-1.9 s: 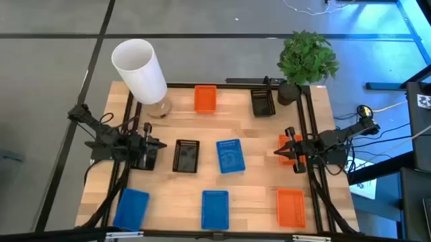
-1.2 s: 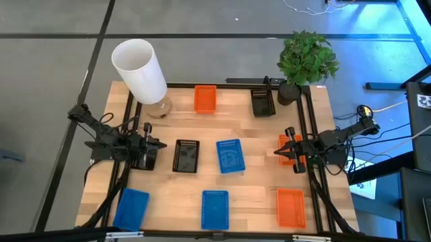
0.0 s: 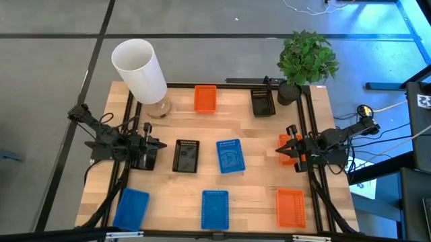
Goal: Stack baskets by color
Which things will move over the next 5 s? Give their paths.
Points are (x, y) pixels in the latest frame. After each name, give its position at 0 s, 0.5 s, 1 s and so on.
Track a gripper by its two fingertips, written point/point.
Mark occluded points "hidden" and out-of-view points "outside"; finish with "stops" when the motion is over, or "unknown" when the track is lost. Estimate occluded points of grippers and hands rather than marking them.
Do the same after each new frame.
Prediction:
robot's left gripper: (166, 146)/(166, 146) (166, 146)/(166, 146) (166, 146)/(166, 146) (160, 132)/(160, 132) (162, 130)/(162, 130) (165, 130)/(165, 130) (169, 135)/(169, 135) (174, 140)/(174, 140) stops
robot's right gripper: (277, 150)/(277, 150) (278, 123)/(278, 123) (281, 123)/(281, 123) (281, 135)/(283, 134) (276, 131)/(281, 128) (271, 136)/(276, 133) (271, 146)/(278, 144) (279, 149)/(286, 148) (281, 151)/(288, 149) (279, 153)/(286, 152) (277, 155)/(278, 154)

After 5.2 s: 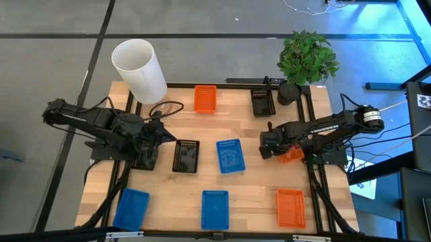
orange plastic basket: (289, 146) (270, 134) (256, 117) (239, 109) (219, 106) (209, 110) (209, 116) stops
robot's left gripper: (177, 139)/(177, 139) (177, 139)/(177, 139) (181, 127)/(181, 128) (183, 112)/(183, 117) (182, 110)/(183, 115) (184, 117)/(183, 122) (196, 129)/(194, 132) (200, 124)/(199, 128) (202, 125)/(200, 128) (203, 124)/(201, 127) (202, 127)/(202, 127)
robot's right gripper: (275, 152)/(275, 152) (256, 140)/(256, 140) (247, 123)/(247, 123) (242, 123)/(242, 123) (223, 118)/(223, 118) (221, 122)/(221, 122) (220, 127)/(220, 127) stops

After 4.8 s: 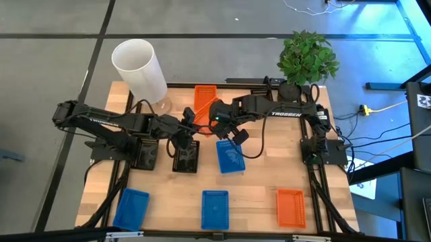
orange plastic basket: (210, 116) (208, 116) (207, 116) (205, 116) (205, 118) (206, 114) (205, 108) (204, 101) (203, 96) stops
robot's left gripper: (202, 126)/(202, 127) (202, 128)/(202, 128) (201, 130)/(201, 130) (200, 131)/(200, 131) (200, 134)/(200, 134) (200, 129)/(200, 129) (197, 114)/(197, 114) (203, 108)/(203, 108) (204, 108)/(204, 108) (204, 109)/(204, 110) (204, 101)/(205, 104)
robot's right gripper: (221, 127)/(221, 127) (219, 127)/(218, 126) (217, 127)/(214, 123) (217, 125)/(215, 122) (216, 127)/(213, 123) (216, 129)/(212, 123) (222, 119)/(221, 112) (229, 113)/(231, 105) stops

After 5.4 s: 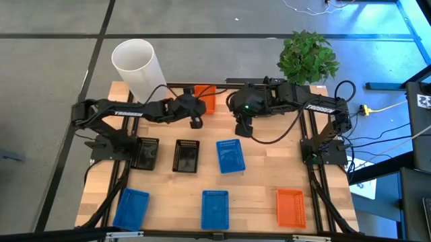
orange plastic basket: (291, 208) (291, 208) (291, 208) (291, 208) (291, 208) (291, 208) (288, 206) (284, 203) (266, 185) (244, 161) (228, 134)
robot's left gripper: (205, 102)/(206, 105) (195, 117)/(196, 120) (186, 137)/(186, 141) (181, 155)/(179, 159) (180, 156)/(179, 160) (181, 155)/(179, 159) (181, 154)/(180, 158) (181, 151)/(180, 154) (182, 149)/(181, 153) (182, 139)/(182, 142) (182, 139)/(182, 143)
robot's right gripper: (234, 117)/(235, 109) (249, 138)/(248, 130) (261, 172)/(258, 165) (272, 190)/(272, 182) (283, 194)/(282, 186) (285, 194)/(283, 187) (279, 198)/(277, 191) (276, 191)/(276, 190) (263, 179)/(263, 179) (240, 136)/(240, 136) (226, 111)/(226, 111)

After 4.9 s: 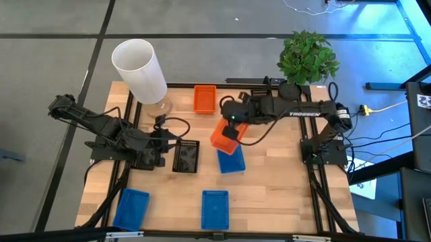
orange plastic basket: (229, 134) (226, 130) (222, 124) (218, 117) (215, 110) (215, 108) (215, 108) (214, 107) (212, 107) (210, 105) (205, 98)
robot's left gripper: (182, 139)/(182, 143) (183, 132)/(184, 136) (190, 124)/(191, 129) (203, 117)/(204, 121) (203, 111)/(205, 115) (202, 106)/(204, 110) (203, 104)/(204, 105) (203, 105)/(203, 105) (200, 105)/(200, 105) (197, 103)/(197, 103) (196, 95)/(196, 95)
robot's right gripper: (227, 114)/(227, 114) (222, 107)/(222, 107) (225, 99)/(225, 99) (224, 89)/(224, 89) (224, 89)/(224, 89) (224, 89)/(224, 89) (223, 90)/(223, 90) (221, 93)/(223, 91) (216, 97)/(220, 91) (220, 98)/(225, 91) (228, 100)/(233, 93)

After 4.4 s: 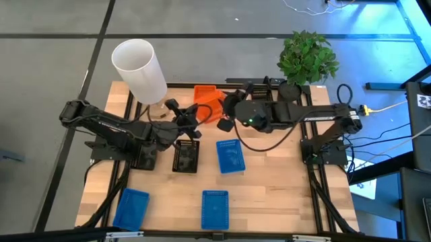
orange plastic basket: (211, 106) (206, 99) (201, 92) (200, 90) (203, 94) (205, 98) stops
robot's left gripper: (198, 103)/(198, 103) (196, 97)/(196, 97) (189, 95)/(189, 95) (191, 98)/(191, 98) (196, 102)/(196, 102) (196, 105)/(197, 105) (195, 102)/(198, 102) (191, 123)/(192, 125) (174, 145)/(175, 148) (173, 149)/(174, 153) (173, 148)/(174, 152)
robot's right gripper: (219, 98)/(224, 91) (228, 99)/(232, 91) (229, 102)/(234, 94) (230, 102)/(234, 94) (230, 102)/(234, 94) (230, 102)/(234, 94) (230, 102)/(235, 94) (232, 104)/(237, 98) (243, 117)/(248, 112) (253, 106)/(258, 103) (250, 108)/(255, 105)

